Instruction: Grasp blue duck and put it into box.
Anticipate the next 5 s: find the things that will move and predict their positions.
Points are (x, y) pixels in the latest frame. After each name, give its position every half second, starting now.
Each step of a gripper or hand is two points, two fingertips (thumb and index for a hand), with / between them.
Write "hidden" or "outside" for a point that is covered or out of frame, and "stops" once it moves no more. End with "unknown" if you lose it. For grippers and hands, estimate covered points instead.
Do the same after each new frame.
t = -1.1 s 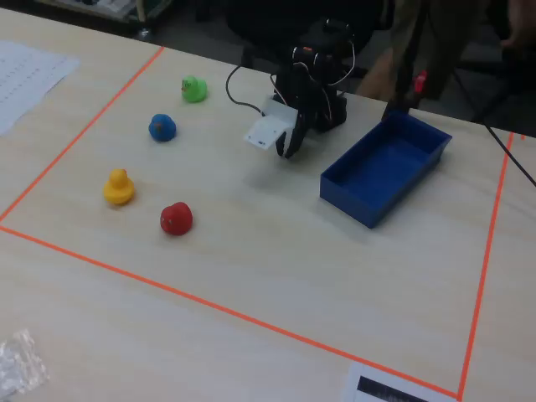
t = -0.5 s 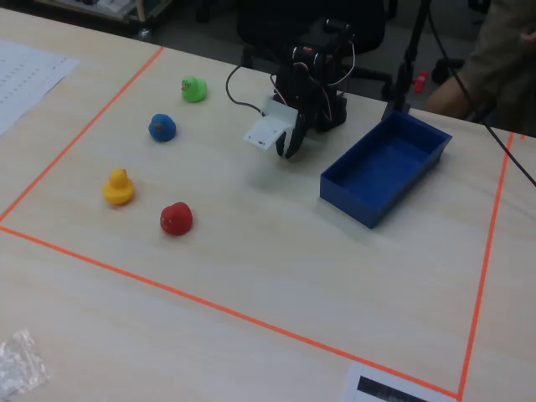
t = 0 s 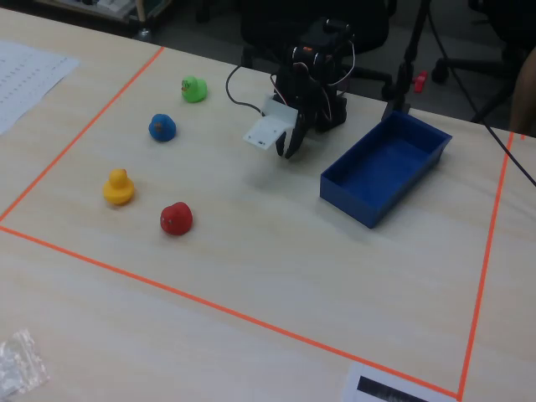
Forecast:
black robot gripper: (281, 156)/(286, 158) (281, 156)/(286, 158) (281, 156)/(287, 159) (281, 156)/(289, 160) (266, 148)/(280, 156) (194, 99)/(204, 116) (138, 42)/(128, 57) (155, 76)/(149, 98) (153, 89)/(150, 111) (152, 97)/(150, 118) (155, 113)/(158, 133)

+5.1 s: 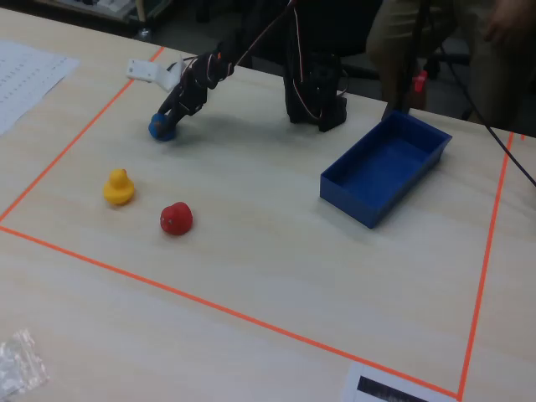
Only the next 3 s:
blue rubber duck: (162, 127) (161, 120) (188, 120) (310, 143) (381, 160) (386, 166) (384, 166)
black robot gripper: (156, 116)/(159, 136) (154, 113)/(156, 126) (182, 117)/(184, 124) (308, 142)/(312, 149) (381, 157)/(394, 163) (312, 142)/(322, 142) (275, 156)/(281, 156)
human hand on the left: outside outside outside outside (161, 24)/(150, 32) (144, 16)/(134, 26) (142, 15)/(134, 26)
human hand on the right: (487, 39)/(499, 47) (404, 33)/(413, 45) (338, 28)/(343, 43) outside outside (262, 31)/(271, 40) (250, 31)/(262, 39)

